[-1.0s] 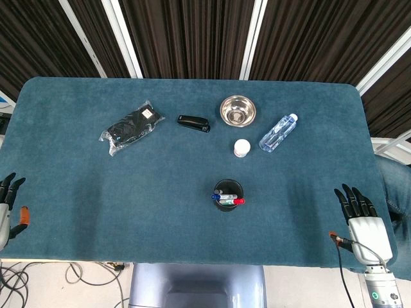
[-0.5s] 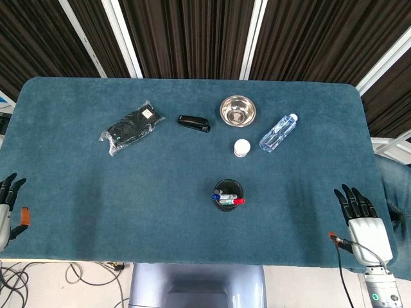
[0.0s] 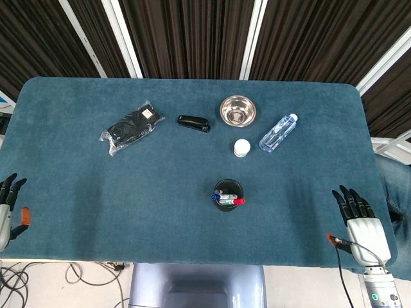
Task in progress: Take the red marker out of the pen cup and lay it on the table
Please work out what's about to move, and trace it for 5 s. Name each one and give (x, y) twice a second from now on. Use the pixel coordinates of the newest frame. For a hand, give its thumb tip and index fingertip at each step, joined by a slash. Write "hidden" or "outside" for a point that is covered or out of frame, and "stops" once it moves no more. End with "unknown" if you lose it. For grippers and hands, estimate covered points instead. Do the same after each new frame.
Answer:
red-capped marker: (232, 201) (232, 201) (232, 201) (232, 201) (232, 201) (232, 201) (232, 201) (232, 201) (232, 202) (232, 201) (241, 189)
blue-capped marker: (224, 197) (224, 197) (224, 197) (224, 197) (224, 197) (224, 197) (224, 197) (224, 197) (224, 197) (223, 196) (234, 186)
black-capped marker: (220, 193) (220, 193) (220, 193) (220, 193) (220, 193) (220, 193) (220, 193) (220, 193) (220, 193) (220, 192) (227, 185)
right robot hand: (328, 234)/(333, 191) (313, 230)/(318, 184) (280, 213)/(277, 180) (257, 212)/(253, 186) (244, 211)/(240, 188) (238, 207)/(236, 188) (236, 206)/(234, 193) (235, 206)/(234, 196) (234, 205)/(234, 198) (234, 205)/(234, 197) (243, 193)/(243, 185)

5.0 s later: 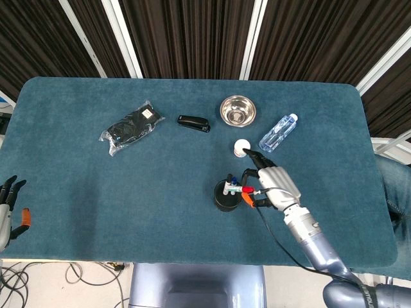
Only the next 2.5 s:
red-capped marker: (241, 189) (270, 169) (277, 173) (265, 177) (270, 205) (267, 206)
blue-capped marker: (234, 186) (235, 196) (233, 200) stops
black-capped marker: (227, 185) (222, 187) (227, 189) (231, 193) stops
right robot hand: (243, 193)/(243, 185) (273, 173)/(273, 165) (279, 175)/(279, 168) (266, 178)/(267, 172) (261, 189)/(259, 169) (274, 186)/(278, 140)

